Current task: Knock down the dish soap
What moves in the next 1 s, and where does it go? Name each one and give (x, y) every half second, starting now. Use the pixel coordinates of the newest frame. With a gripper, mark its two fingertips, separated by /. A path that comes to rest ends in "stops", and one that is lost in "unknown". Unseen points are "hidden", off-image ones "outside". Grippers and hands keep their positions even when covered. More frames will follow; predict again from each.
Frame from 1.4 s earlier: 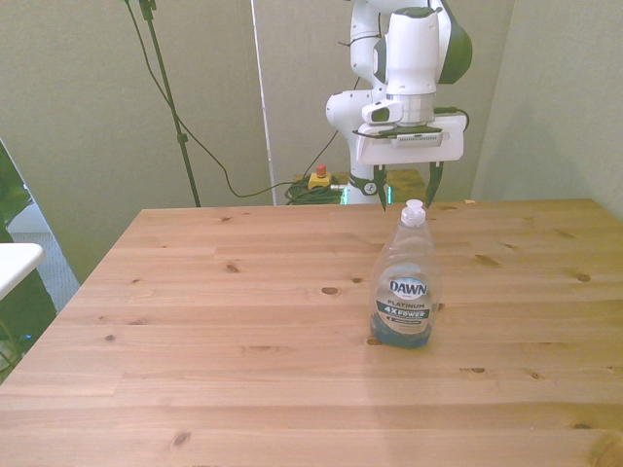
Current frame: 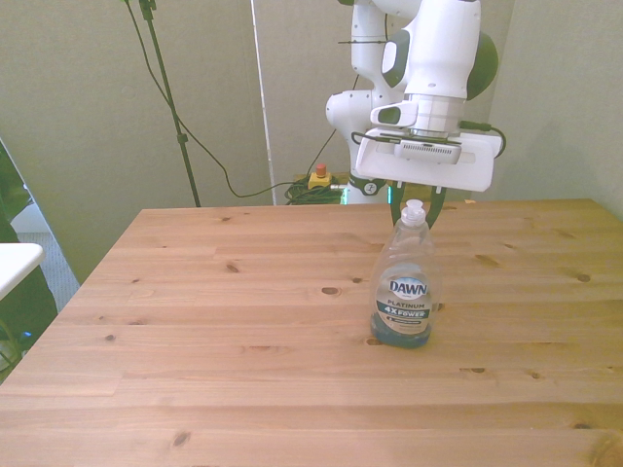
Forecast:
Dawn dish soap bottle: (405, 282) (409, 300) (432, 370)
gripper: (396, 236)/(419, 240) (387, 263)/(392, 264) (389, 322)/(389, 322)

